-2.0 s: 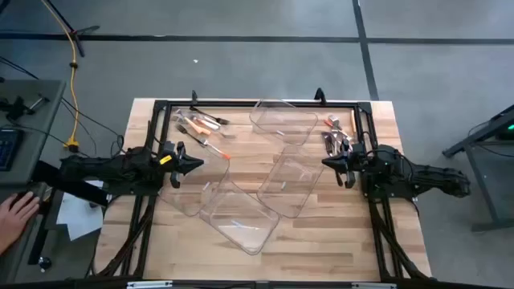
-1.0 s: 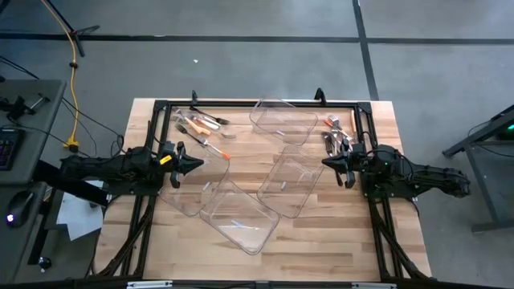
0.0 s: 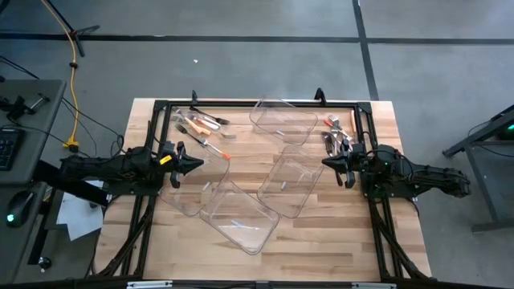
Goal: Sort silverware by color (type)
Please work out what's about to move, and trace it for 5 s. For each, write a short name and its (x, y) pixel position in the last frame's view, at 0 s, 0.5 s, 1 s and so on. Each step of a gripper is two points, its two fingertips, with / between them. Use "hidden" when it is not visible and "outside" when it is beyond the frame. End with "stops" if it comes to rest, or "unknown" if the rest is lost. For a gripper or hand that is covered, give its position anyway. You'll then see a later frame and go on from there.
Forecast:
robot's left gripper: (203, 163)/(203, 163) (204, 163)/(203, 163) (203, 163)/(203, 163) (203, 163)/(203, 163) (204, 163)/(203, 163) (204, 163)/(203, 163) (203, 163)/(203, 163) (202, 158)/(202, 159) (180, 122)/(180, 122) (192, 115)/(192, 115) (191, 114)/(191, 114)
robot's right gripper: (322, 161)/(322, 161) (322, 161)/(322, 161) (322, 161)/(322, 161) (322, 161)/(322, 161) (322, 161)/(322, 161) (345, 125)/(345, 125) (341, 110)/(341, 110) (338, 105)/(338, 105) (337, 106)/(337, 106) (338, 106)/(338, 106) (330, 130)/(336, 130)

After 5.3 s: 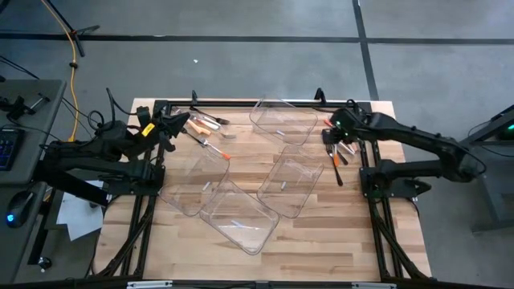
robot's right gripper: (333, 137)/(343, 136) (335, 141)/(345, 140) (335, 141)/(344, 139) (333, 149)/(342, 148) (335, 142)/(343, 142) (336, 141)/(342, 142) (335, 143)/(341, 144) (333, 137)/(339, 138) (335, 144)/(341, 145) stops

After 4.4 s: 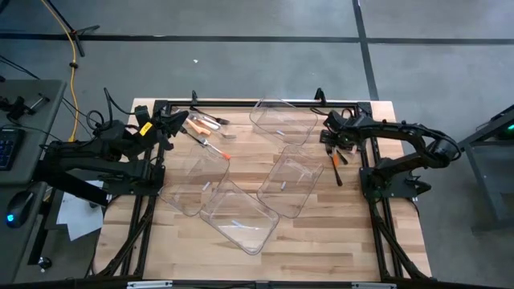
orange-handled fork: (334, 149) (333, 149) (333, 149) (334, 145) (332, 130) (316, 116) (291, 128) (263, 138) (259, 135) stops
robot's left gripper: (189, 112)/(189, 112) (189, 112)/(189, 112) (189, 112)/(190, 112) (190, 112)/(190, 112) (191, 113)/(191, 113) (206, 117)/(207, 119) (231, 126)/(233, 135) (252, 137)/(252, 148) (255, 138)/(256, 149) (265, 143)/(265, 154) (265, 148)/(265, 149)
robot's right gripper: (335, 145)/(340, 146) (337, 144)/(339, 145) (336, 146)/(336, 146) (339, 142)/(339, 142) (337, 129)/(337, 129) (314, 115)/(314, 115) (286, 136)/(286, 136) (261, 142)/(261, 142) (258, 138)/(258, 138) stops

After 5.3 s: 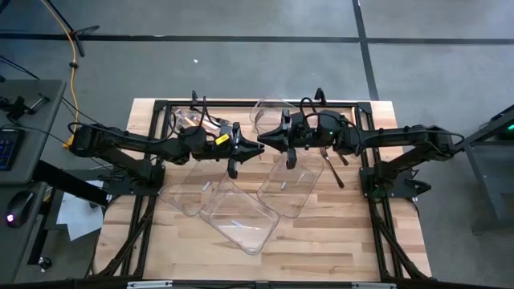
orange-handled fork: (259, 135) (241, 132) (223, 137) (219, 136) (200, 162) (193, 173) (194, 178) (199, 177) (199, 179) stops
robot's left gripper: (265, 147)/(265, 149) (249, 142)/(249, 144) (224, 147)/(224, 149) (223, 147)/(223, 149) (198, 173)/(199, 174) (186, 187)/(188, 188) (186, 186)/(188, 187) (188, 186)/(190, 187) (192, 188)/(194, 189) (191, 187)/(195, 190) (189, 183)/(195, 187)
robot's right gripper: (258, 139)/(258, 138) (270, 137)/(271, 126) (295, 130)/(297, 118) stops

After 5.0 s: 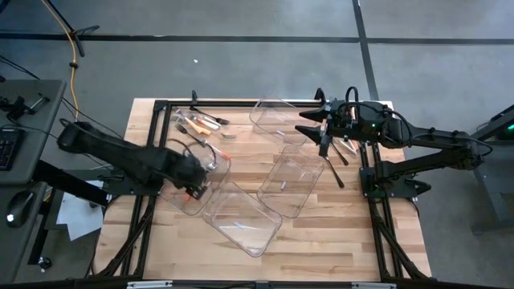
black fork: (190, 136) (190, 136) (190, 136) (190, 136) (190, 136) (190, 136) (190, 136) (190, 136) (190, 136) (183, 148) (176, 161)
orange-handled spoon: (215, 149) (215, 149) (215, 149) (215, 149) (215, 149) (215, 149) (215, 149) (215, 149) (215, 149) (209, 147) (203, 145)
peach-handled fork: (190, 122) (190, 122) hidden hidden hidden (190, 122) (190, 122) (190, 122) (190, 122) (185, 127) (179, 133)
robot's left gripper: (189, 183)/(195, 187) (203, 118)/(205, 125) (215, 117)/(216, 126) (215, 116)/(217, 126) (214, 114)/(216, 123) (214, 105)/(220, 110) (219, 119)/(223, 126) (221, 132)/(224, 138) (222, 132)/(225, 138) (223, 134)/(223, 134) (224, 133)/(224, 133)

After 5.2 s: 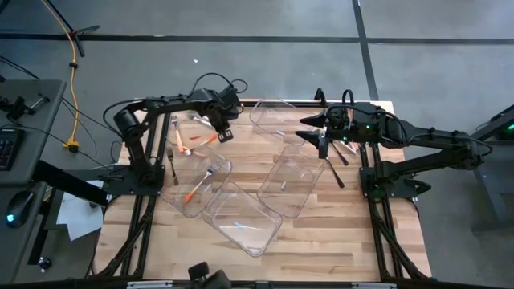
orange-handled fork: (210, 124) (215, 116) (232, 112) (235, 132) (237, 136) (237, 136) hidden hidden (182, 182) (189, 179) (193, 181)
robot's left gripper: (224, 129)/(224, 129) (233, 100)/(233, 100) (234, 105)/(234, 105) (236, 129)/(236, 129) (236, 131)/(236, 131) (236, 131)/(236, 131) (213, 146)/(213, 146) (192, 165)/(192, 165) (201, 171)/(201, 171) (204, 165)/(204, 165) (210, 171)/(210, 171)
robot's right gripper: (297, 132)/(300, 122) (297, 132)/(300, 122) (297, 133)/(300, 122) (283, 139)/(283, 127) (276, 138)/(276, 125) stops

